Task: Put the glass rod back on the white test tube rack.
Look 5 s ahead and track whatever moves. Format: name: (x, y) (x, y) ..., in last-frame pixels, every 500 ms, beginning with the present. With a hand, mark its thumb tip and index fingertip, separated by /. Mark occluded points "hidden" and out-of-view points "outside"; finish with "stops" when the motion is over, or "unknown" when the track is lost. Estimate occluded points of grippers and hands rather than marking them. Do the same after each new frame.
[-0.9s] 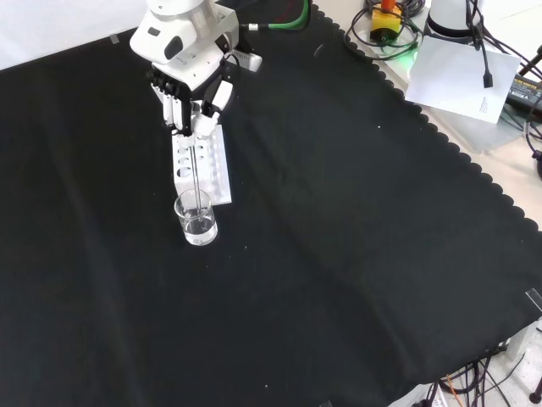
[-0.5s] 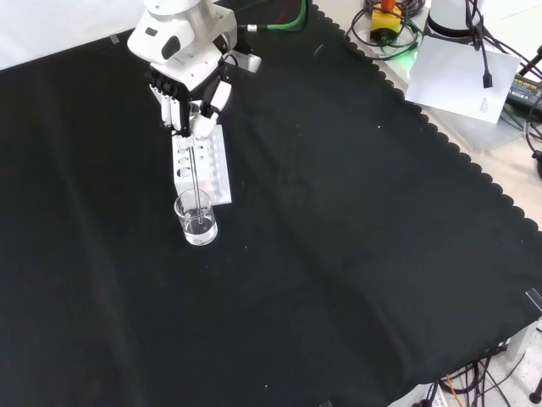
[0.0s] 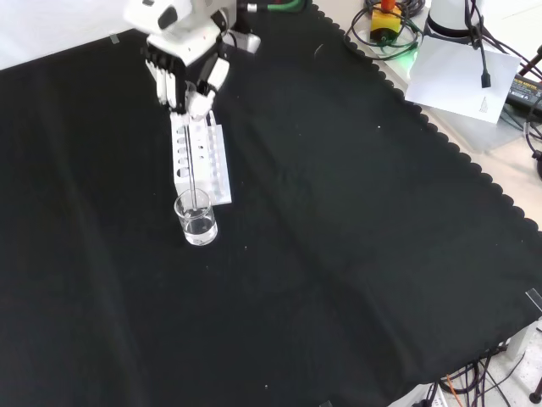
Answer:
glass rod: (190, 159) (182, 127) (168, 89) (158, 56) (162, 49) (172, 41) (175, 44) (172, 47) (171, 49) (172, 56) (173, 60)
white robot hand: (192, 114)/(181, 120) (185, 73)/(173, 79) (172, 33)/(160, 40) (163, 3)/(151, 8) (167, 0)/(155, 2) (176, 0)/(165, 1) (178, 0)/(167, 3) (175, 0)/(164, 2) (174, 1)/(163, 4) (174, 8)/(163, 12) (174, 14)/(163, 18)

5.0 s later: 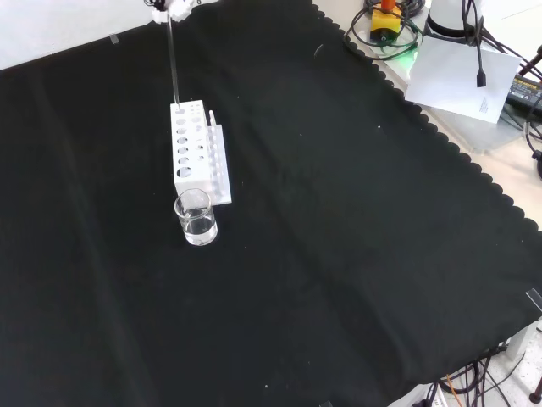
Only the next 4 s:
glass rod: (173, 60) (177, 62) (178, 70) (179, 83) (178, 88) stops
white robot hand: (174, 14)/(163, 18) (179, 15)/(168, 19) (179, 24)/(168, 28) (179, 41)/(168, 45) (177, 49)/(167, 54) (176, 54)/(165, 59) (175, 57)/(164, 62) (175, 55)/(162, 60) (176, 53)/(161, 58)

